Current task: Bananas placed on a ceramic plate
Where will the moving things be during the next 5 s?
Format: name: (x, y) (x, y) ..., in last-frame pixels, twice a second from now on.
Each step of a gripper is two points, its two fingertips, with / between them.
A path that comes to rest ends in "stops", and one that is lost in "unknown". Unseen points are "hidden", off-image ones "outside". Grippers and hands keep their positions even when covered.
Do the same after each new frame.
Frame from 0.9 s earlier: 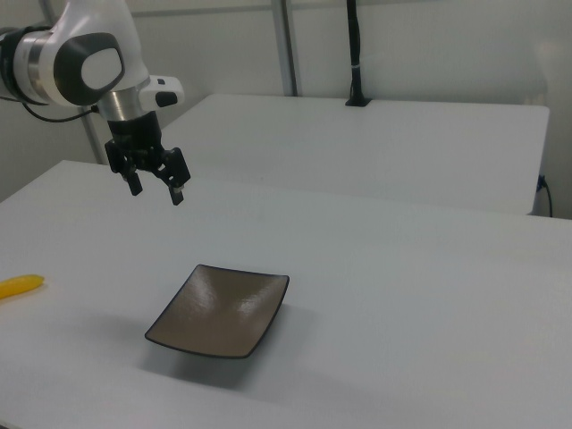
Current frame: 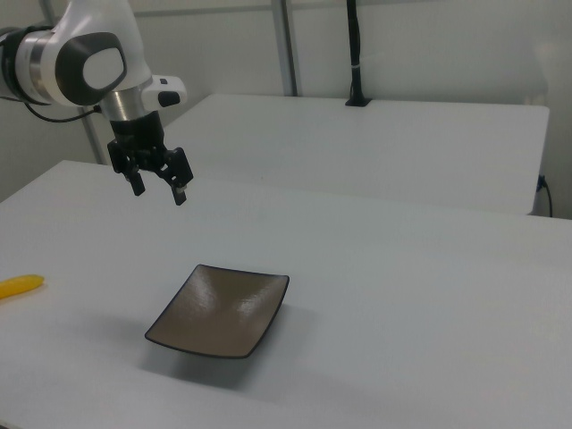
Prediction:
yellow banana: (7, 290) (7, 290) (7, 290) (7, 290) (7, 290) (7, 290) (8, 289) (10, 286) (12, 282) (41, 276) (99, 269)
gripper: (182, 203)/(143, 194) (180, 209)/(143, 200) (150, 213)/(117, 200) (83, 223)/(56, 209) (37, 241)/(14, 224) (9, 271)/outside (1, 296)/outside outside outside (22, 277)/(11, 276) (86, 266)/(74, 267)

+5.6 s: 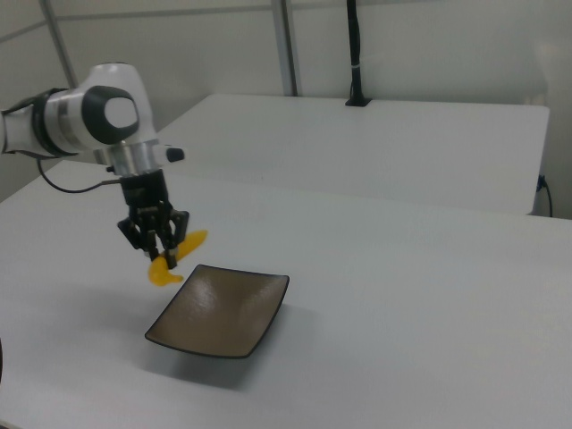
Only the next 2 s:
yellow banana: (173, 260) (192, 293) (208, 313) stops
gripper: (172, 268)/(159, 269) (214, 278)/(184, 281) (221, 257)/(185, 258) (208, 204)/(177, 194) (179, 200)/(144, 190)

